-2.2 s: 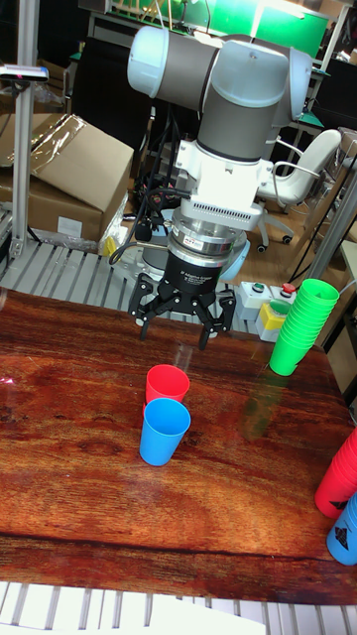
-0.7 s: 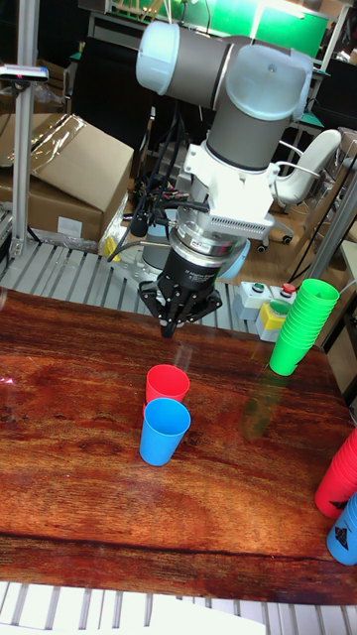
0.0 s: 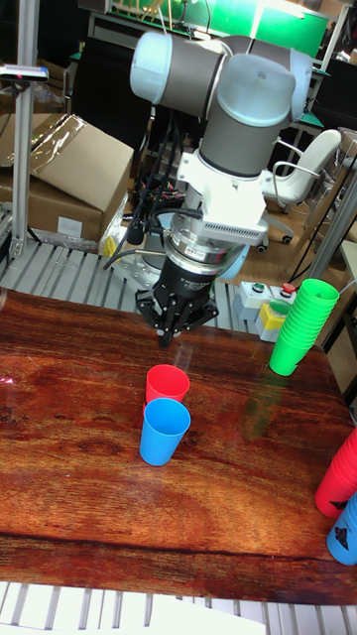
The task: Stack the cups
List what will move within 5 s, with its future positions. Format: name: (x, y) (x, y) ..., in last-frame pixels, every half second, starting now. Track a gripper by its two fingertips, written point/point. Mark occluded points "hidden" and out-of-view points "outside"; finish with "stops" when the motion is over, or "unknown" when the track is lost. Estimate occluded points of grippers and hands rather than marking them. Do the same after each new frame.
red plastic cup: (166, 395) (166, 395) (166, 395) (166, 395) (166, 395) (166, 395) (166, 395) (166, 395) (166, 395) (169, 390) (172, 385)
black robot gripper: (162, 347)/(166, 347) (160, 350)/(164, 350) (162, 351)/(166, 351) (163, 351)/(167, 351) (164, 357)/(172, 357) (165, 364)/(176, 363) (162, 370)/(174, 369) (154, 381)/(166, 378) (147, 389)/(158, 386) (152, 383)/(161, 381) (157, 377)/(163, 375)

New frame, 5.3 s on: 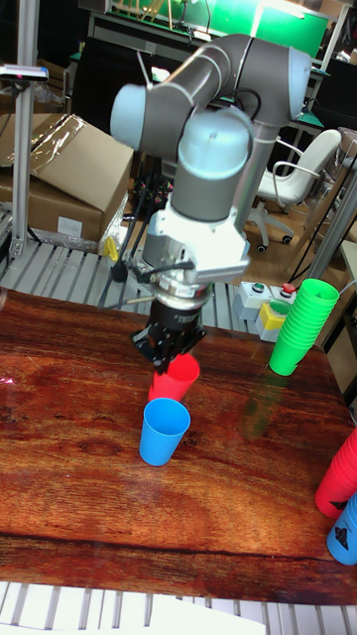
red plastic cup: (173, 382) (179, 376) (186, 369) (194, 362) (191, 381) (186, 387) (181, 393) (178, 396) (175, 397) (164, 424) (164, 424)
black robot gripper: (160, 374)/(164, 372) (167, 368)/(171, 366) (176, 360)/(180, 358) (185, 353)/(190, 350) (185, 369)/(190, 367) (178, 377)/(183, 374) (171, 384)/(176, 381) (167, 387)/(172, 384) (163, 388)/(168, 385) (159, 389)/(168, 386) (172, 374)/(177, 373)

